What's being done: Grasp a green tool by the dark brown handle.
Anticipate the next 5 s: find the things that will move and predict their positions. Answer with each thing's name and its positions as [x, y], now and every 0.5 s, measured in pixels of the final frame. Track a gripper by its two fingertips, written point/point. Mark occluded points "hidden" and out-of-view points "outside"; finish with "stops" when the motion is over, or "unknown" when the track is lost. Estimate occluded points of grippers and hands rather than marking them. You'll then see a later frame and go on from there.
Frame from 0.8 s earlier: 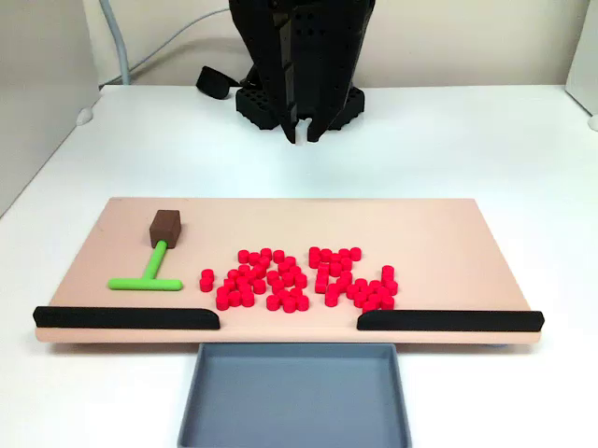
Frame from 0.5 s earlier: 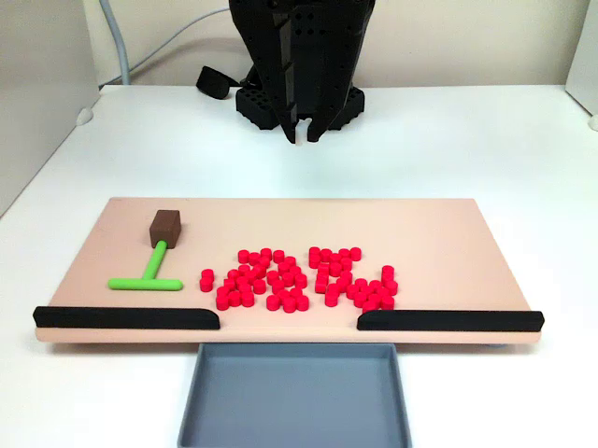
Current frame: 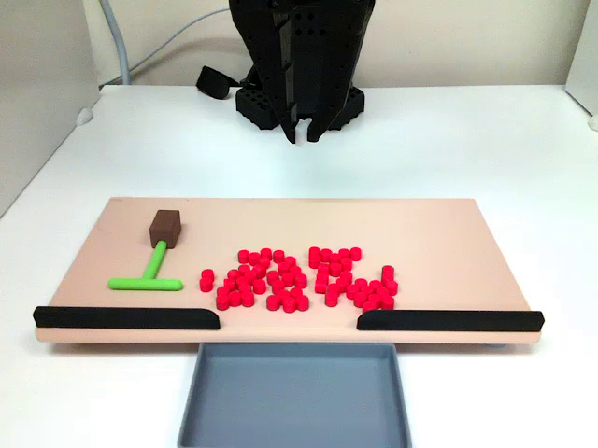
gripper: [300, 140]/[300, 140] [299, 144]/[299, 144] [299, 144]/[299, 144] [298, 144]/[298, 144] [255, 144]/[255, 144] [182, 147]/[182, 147] [155, 175]/[155, 175] [151, 192]/[173, 193] [140, 207]/[189, 208] [138, 224]/[178, 225] [145, 230]/[182, 230]

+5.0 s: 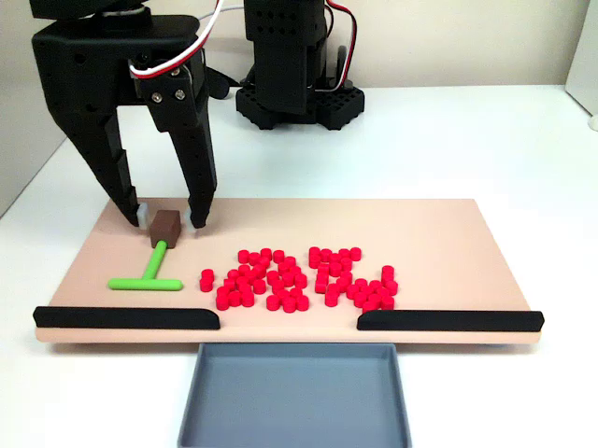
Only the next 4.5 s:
green T-shaped tool with brown handle: [156, 255] [156, 255] [156, 255] [156, 257] [161, 210] [184, 163] [269, 129] [304, 142] [304, 146] [304, 147]
gripper: [145, 230]/[182, 230] [150, 232]/[183, 233] [151, 234]/[180, 234] [154, 233]/[170, 234] [157, 228]/[174, 228] [187, 130]/[203, 131] [267, 112]/[284, 113] [295, 128]/[311, 129] stops

